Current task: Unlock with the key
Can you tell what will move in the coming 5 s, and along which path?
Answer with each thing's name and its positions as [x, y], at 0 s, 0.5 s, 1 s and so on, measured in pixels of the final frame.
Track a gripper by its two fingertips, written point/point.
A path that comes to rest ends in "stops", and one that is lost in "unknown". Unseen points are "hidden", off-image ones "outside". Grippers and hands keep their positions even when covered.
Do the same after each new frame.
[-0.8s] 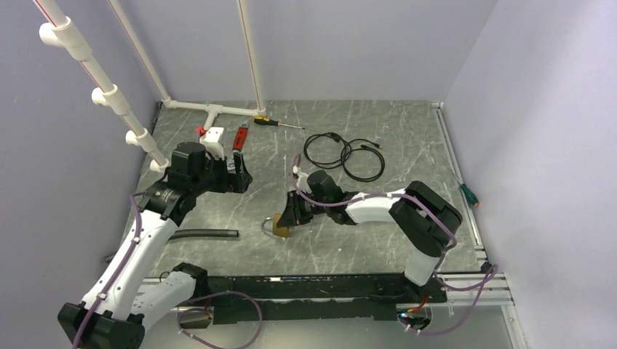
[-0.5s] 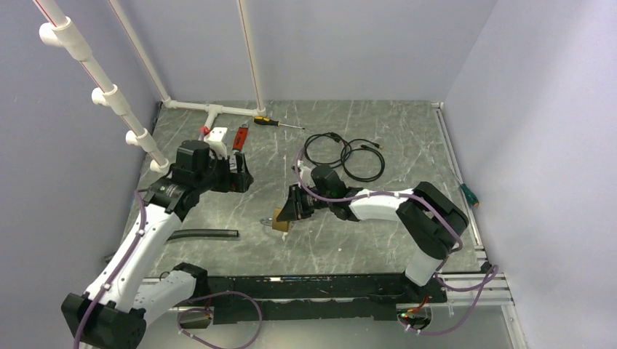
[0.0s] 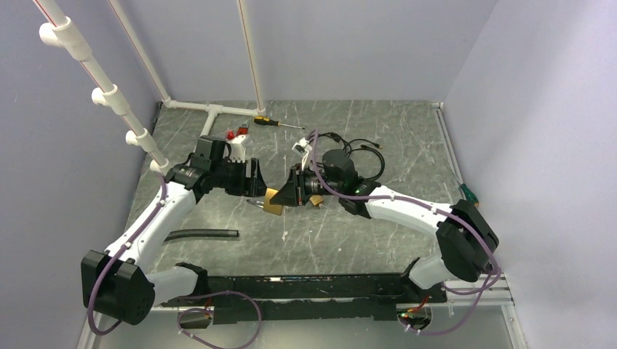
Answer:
large brass padlock: [270, 202] [275, 190] [278, 187] [285, 188] [294, 185] [300, 185] [282, 210] stops
robot's left gripper: [252, 190]/[269, 192] [268, 189]/[279, 191] [273, 188]/[283, 190] [269, 193]/[283, 193] [266, 193]/[281, 192] [224, 185]/[250, 181] [212, 183]/[240, 179] stops
robot's right gripper: [271, 200]/[273, 199] [276, 187]/[278, 185] [280, 183]/[282, 180] [282, 185]/[284, 183] [292, 175]/[295, 172] [300, 177]/[303, 176] [278, 202]/[281, 202] [273, 198]/[281, 198] [278, 193]/[295, 192] [285, 172]/[307, 166] [324, 176]/[349, 168]

